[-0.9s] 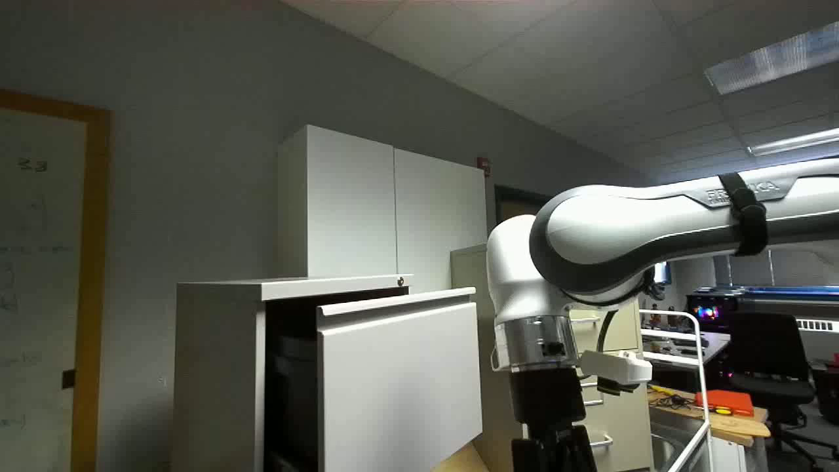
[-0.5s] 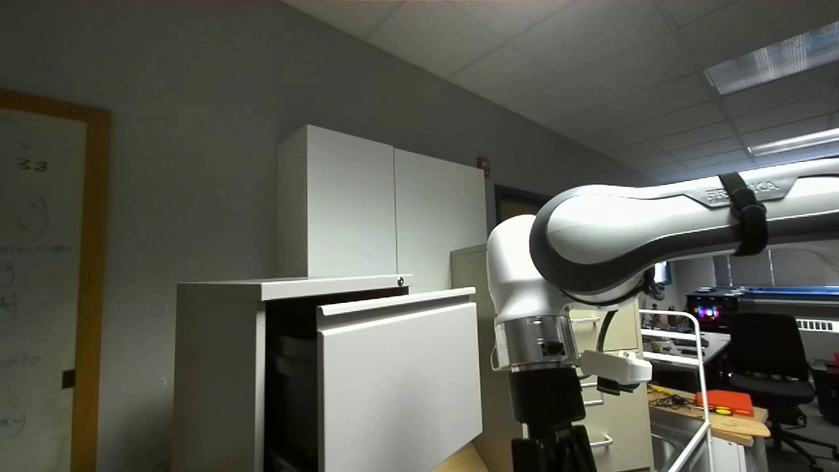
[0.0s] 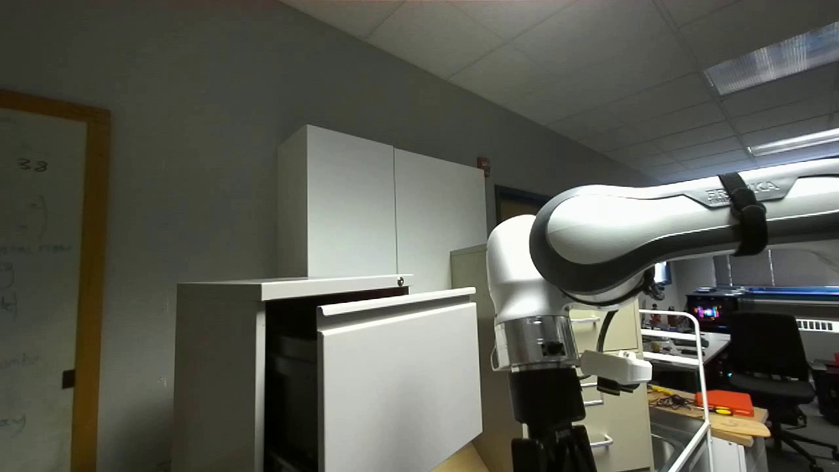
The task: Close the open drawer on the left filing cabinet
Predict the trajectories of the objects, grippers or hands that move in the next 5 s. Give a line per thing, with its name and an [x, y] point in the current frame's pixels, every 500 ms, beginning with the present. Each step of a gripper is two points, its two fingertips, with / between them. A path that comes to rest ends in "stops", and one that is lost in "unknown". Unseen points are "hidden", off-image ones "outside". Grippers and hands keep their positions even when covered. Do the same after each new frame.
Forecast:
light gray filing cabinet drawer: [375, 383] [375, 383] [375, 383] [375, 383] [375, 383] [375, 383] [375, 383] [371, 382] [363, 381] [352, 378] [343, 375]
gripper: outside outside outside [442, 412]/[424, 425] [399, 363]/[398, 364] [378, 333]/[378, 333] [365, 317]/[364, 317] [346, 317]/[345, 317] [330, 317]/[329, 317] [314, 318]/[314, 318] [312, 345]/[311, 345]

